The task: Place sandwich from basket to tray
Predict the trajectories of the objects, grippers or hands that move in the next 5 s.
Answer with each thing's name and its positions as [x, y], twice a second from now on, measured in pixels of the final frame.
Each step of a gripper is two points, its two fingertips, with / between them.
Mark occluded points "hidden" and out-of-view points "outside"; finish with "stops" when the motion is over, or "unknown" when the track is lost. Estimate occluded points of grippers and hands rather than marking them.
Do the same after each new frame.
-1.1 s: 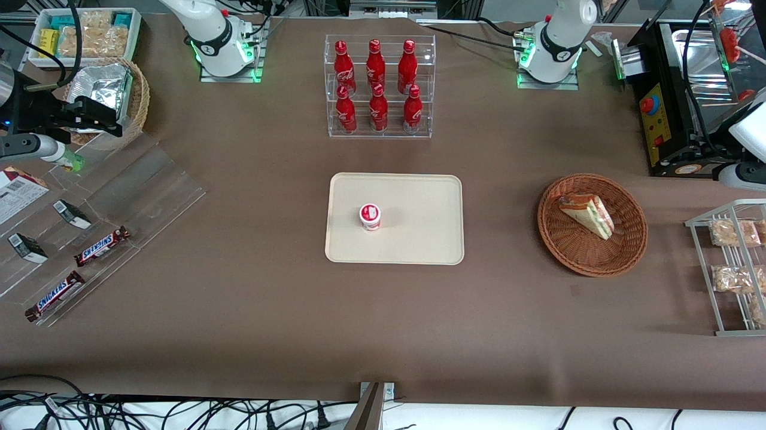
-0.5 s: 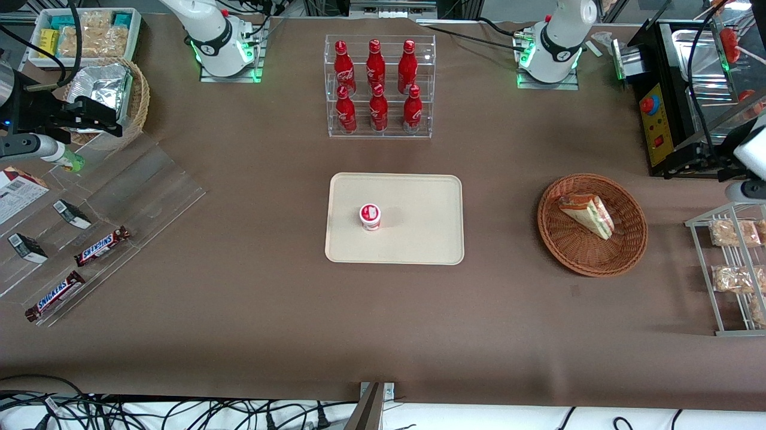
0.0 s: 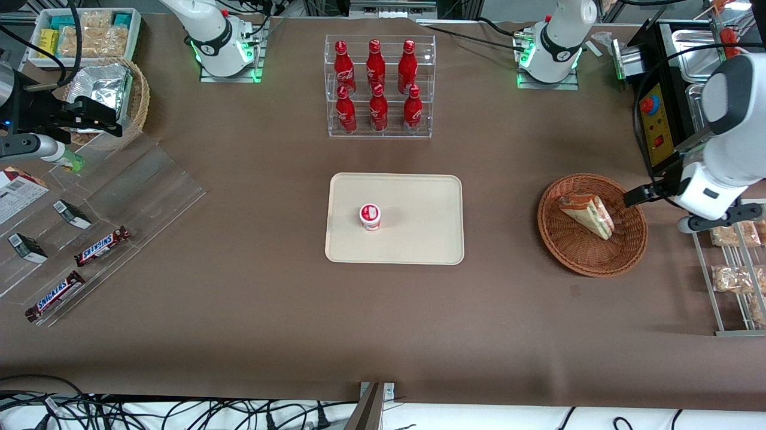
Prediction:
wrapped triangular sandwich: [588, 215] [588, 215] [588, 215] [588, 215] [588, 215] [600, 219] [603, 222] [569, 218] [497, 205] [448, 202] [434, 217]
gripper: [627, 203]/[665, 193] [600, 212]/[628, 192] [585, 214]/[607, 193] [580, 217]/[600, 196] [582, 216]/[593, 203] [593, 216]/[600, 209] [608, 216]/[614, 212] [571, 210]/[579, 208] [485, 183]/[493, 184] [448, 180]/[456, 181] [429, 205]/[434, 205]

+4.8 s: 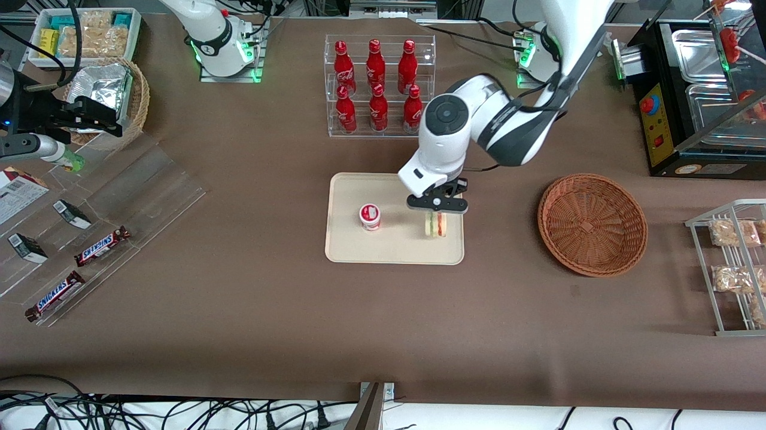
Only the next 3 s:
gripper: [433, 198]/[439, 198] [429, 210]/[434, 211] [429, 210]/[435, 210] [423, 208]/[442, 210] [426, 212]/[460, 212] [489, 215]/[529, 204] [534, 216]/[575, 201]

